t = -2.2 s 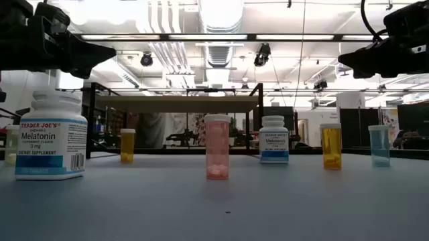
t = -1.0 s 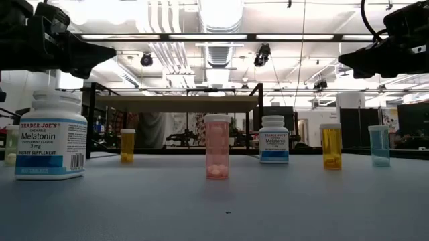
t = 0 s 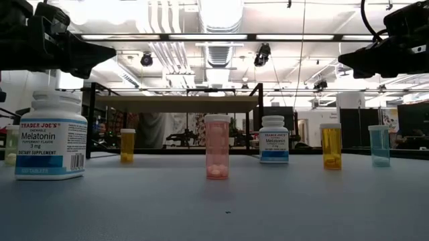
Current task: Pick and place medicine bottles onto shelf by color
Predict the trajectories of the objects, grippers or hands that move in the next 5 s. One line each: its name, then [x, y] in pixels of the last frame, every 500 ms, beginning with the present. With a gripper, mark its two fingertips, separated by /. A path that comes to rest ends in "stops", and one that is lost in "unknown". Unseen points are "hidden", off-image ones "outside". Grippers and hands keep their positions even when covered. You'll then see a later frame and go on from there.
robot's left gripper: [116, 60]/[116, 60] [116, 60]/[116, 60] [116, 60]/[116, 60] [116, 60]/[116, 60] [116, 60]/[116, 60] [114, 34]/[114, 34] outside outside outside outside [221, 33]/[221, 33]
robot's right gripper: [335, 65]/[335, 65] [335, 65]/[335, 65] [335, 65]/[335, 65] [335, 65]/[335, 65] [335, 65]/[335, 65] [335, 65]/[335, 65] [335, 59]/[335, 59] [334, 57]/[334, 57] [332, 34]/[332, 34] [340, 7]/[340, 7] [339, 10]/[339, 10]

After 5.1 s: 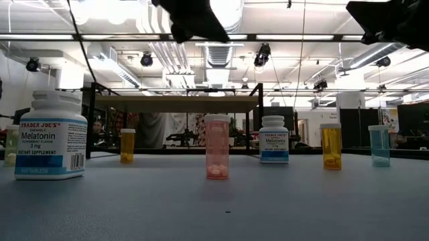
pink pill bottle: hidden hidden hidden hidden hidden hidden [200, 98] [166, 93] [131, 87] [123, 86] [123, 86]
robot's left gripper: [223, 44]/[223, 44] [214, 101]/[217, 101] [213, 121]/[217, 123] [212, 125]/[216, 127] [211, 130]/[214, 132] [213, 122]/[215, 123] [172, 54]/[175, 52] [124, 58]/[129, 57] [123, 75]/[128, 75] [121, 75]/[127, 76] [122, 68]/[131, 69]

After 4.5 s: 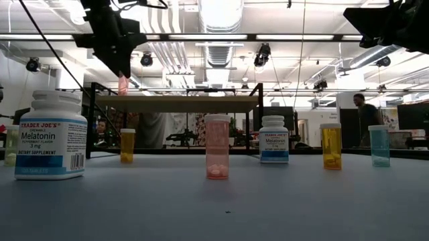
robot's left gripper: [121, 75]/[127, 76] [122, 68]/[131, 69] [128, 59]/[133, 58] [124, 63]/[124, 63] [124, 71]/[124, 71] [125, 68]/[125, 68] [166, 28]/[166, 28] outside [65, 44]/[62, 41] [69, 81]/[43, 66] [70, 99]/[37, 88]
robot's right gripper: [335, 20]/[335, 20] [335, 20]/[335, 20] [335, 20]/[335, 20] [335, 20]/[335, 20] [335, 20]/[335, 20] [335, 20]/[335, 20] [335, 20]/[335, 20] [335, 21]/[335, 21] [334, 27]/[334, 27] stops

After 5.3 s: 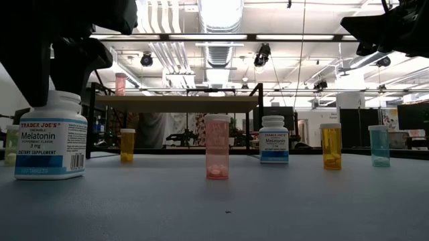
white melatonin bottle: [52, 136] [88, 78] [136, 48] [165, 63] [157, 77] [157, 78] [156, 79] stops
robot's left gripper: [68, 107]/[36, 99] [74, 79]/[55, 67] [167, 9]/outside [164, 57]/[162, 55] [157, 68]/[155, 66] [157, 69]/[154, 66] [157, 69]/[154, 67] [157, 70]/[154, 67] [159, 65]/[155, 62] [158, 63]/[156, 62] [155, 66]/[155, 66]

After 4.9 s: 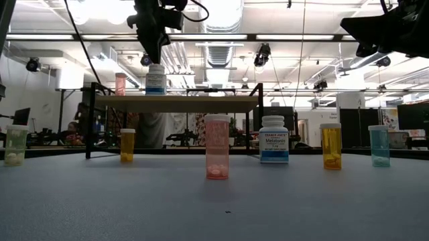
robot's left gripper: [155, 65]/[155, 65] [161, 47]/[161, 47] outside [188, 11]/[187, 11] outside outside outside outside outside stops
robot's right gripper: [333, 31]/[333, 31] [333, 32]/[333, 32] [332, 39]/[332, 39] [333, 12]/[333, 12] [303, 3]/[303, 3] [294, 56]/[294, 56] [337, 83]/[338, 83] [316, 109]/[325, 109] [314, 127]/[324, 125] [318, 140]/[328, 137] [318, 139]/[323, 138]

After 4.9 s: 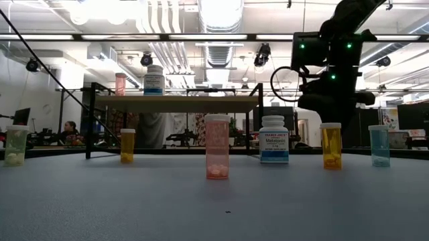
pale yellow pill bottle: hidden hidden [291, 42] [272, 51] [241, 67] [236, 75] [236, 81] [237, 87] stops
robot's left gripper: outside outside outside outside outside outside outside outside outside outside [152, 46]/[152, 46]
robot's right gripper: [318, 139]/[324, 138] [318, 107]/[323, 107] [297, 43]/[300, 47] [247, 40]/[249, 44] [227, 57]/[230, 60] [230, 82]/[233, 83] [229, 81]/[232, 83] [229, 82]/[232, 83] [229, 81]/[233, 82] [232, 66]/[236, 68] [236, 44]/[240, 48]

